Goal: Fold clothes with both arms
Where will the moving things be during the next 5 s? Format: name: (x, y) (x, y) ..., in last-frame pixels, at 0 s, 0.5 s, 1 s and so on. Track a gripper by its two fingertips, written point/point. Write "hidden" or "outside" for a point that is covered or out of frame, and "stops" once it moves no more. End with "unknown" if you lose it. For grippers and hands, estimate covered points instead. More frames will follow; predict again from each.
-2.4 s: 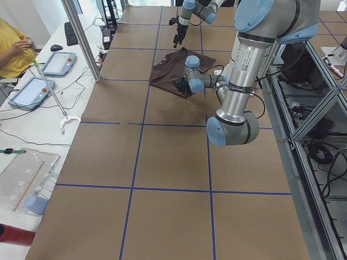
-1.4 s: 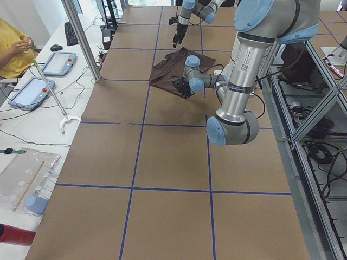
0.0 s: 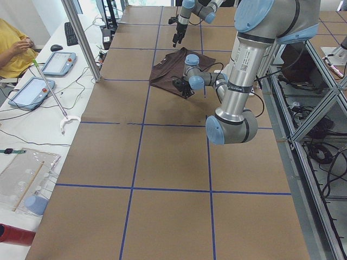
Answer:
dark brown T-shirt: (178, 71) (178, 71) (178, 71) (176, 72) (172, 75) (164, 79) (157, 83) (154, 84) stops
robot's left gripper: (186, 98)/(183, 95) (186, 99)/(184, 96) (185, 97)/(185, 96) (180, 95)/(180, 95) (154, 94)/(154, 94) (124, 90)/(123, 90) (118, 89)/(118, 87) (124, 91)/(123, 86) (125, 91)/(124, 87) stops
robot's right gripper: (175, 47)/(180, 44) (175, 47)/(180, 44) (175, 47)/(180, 44) (175, 47)/(180, 44) (175, 47)/(180, 44) (174, 48)/(179, 45) (172, 60)/(177, 56) (179, 71)/(181, 65) (183, 73)/(182, 66) (184, 76)/(182, 69) (183, 73)/(181, 66)

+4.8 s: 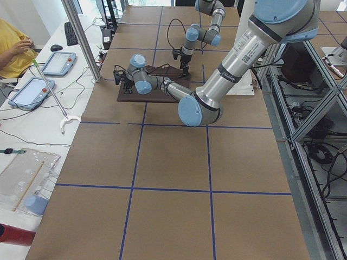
robot's left gripper: (126, 94)/(125, 89) (126, 94)/(125, 89) (126, 91)/(125, 87) (127, 91)/(126, 86) (127, 91)/(126, 86) (127, 91)/(126, 86) (127, 91)/(126, 86) (131, 91)/(130, 86) (167, 91)/(164, 86) (191, 98)/(188, 93) (196, 100)/(192, 96)
robot's right gripper: (183, 76)/(181, 68) (185, 65)/(182, 58) (185, 65)/(185, 59) (187, 70)/(191, 66) (186, 75)/(190, 71) (185, 74)/(189, 71) (186, 73)/(187, 73) (186, 71)/(186, 71) (188, 68)/(188, 68) stops

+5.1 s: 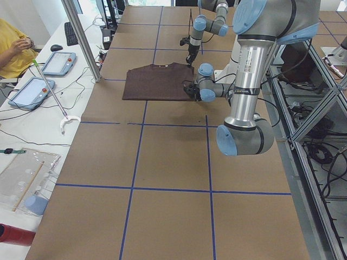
dark brown T-shirt: (159, 82) (159, 82) (159, 82) (159, 82) (159, 82) (159, 82) (160, 82) (160, 81) (162, 80) (167, 79) (164, 79)
robot's left gripper: (196, 100)/(192, 96) (196, 99)/(193, 96) (195, 96)/(195, 96) (195, 97)/(195, 97) (197, 100)/(193, 96) (197, 101)/(194, 97) (196, 99)/(194, 97) (194, 97)/(194, 96) (195, 88)/(195, 88) (197, 76)/(197, 76) (180, 69)/(179, 69)
robot's right gripper: (190, 67)/(190, 67) (189, 67)/(190, 67) (189, 67)/(190, 67) (189, 67)/(190, 66) (189, 67)/(190, 66) (189, 67)/(190, 66) (189, 67)/(190, 66) (189, 67)/(190, 67) (194, 65)/(194, 65) (198, 57)/(198, 57) (183, 54)/(183, 53)

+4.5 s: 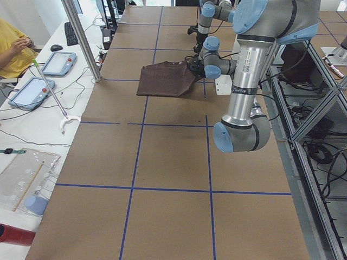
dark brown T-shirt: (168, 79) (164, 79) (160, 79) stops
robot's left gripper: (197, 76)/(197, 76) (179, 69)/(179, 69) (164, 73)/(164, 72) (143, 82)/(143, 82) (135, 91)/(130, 81) (138, 97)/(136, 84) (125, 120)/(131, 107) (112, 142)/(122, 127) (138, 165)/(146, 147) (155, 172)/(161, 154) (156, 171)/(161, 152)
robot's right gripper: (198, 57)/(198, 57) (183, 54)/(183, 53) (169, 55)/(169, 55) (148, 63)/(150, 62) (131, 55)/(139, 52) (139, 40)/(144, 35) (143, 16)/(146, 12) outside (163, 0)/outside (170, 3)/outside (175, 5)/(175, 0)

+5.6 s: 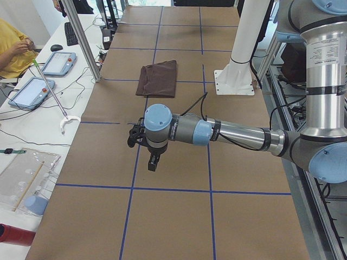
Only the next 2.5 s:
robot's left gripper: (154, 167)/(160, 149) (154, 167)/(160, 149) (155, 169)/(161, 150) (157, 174)/(162, 155) stops

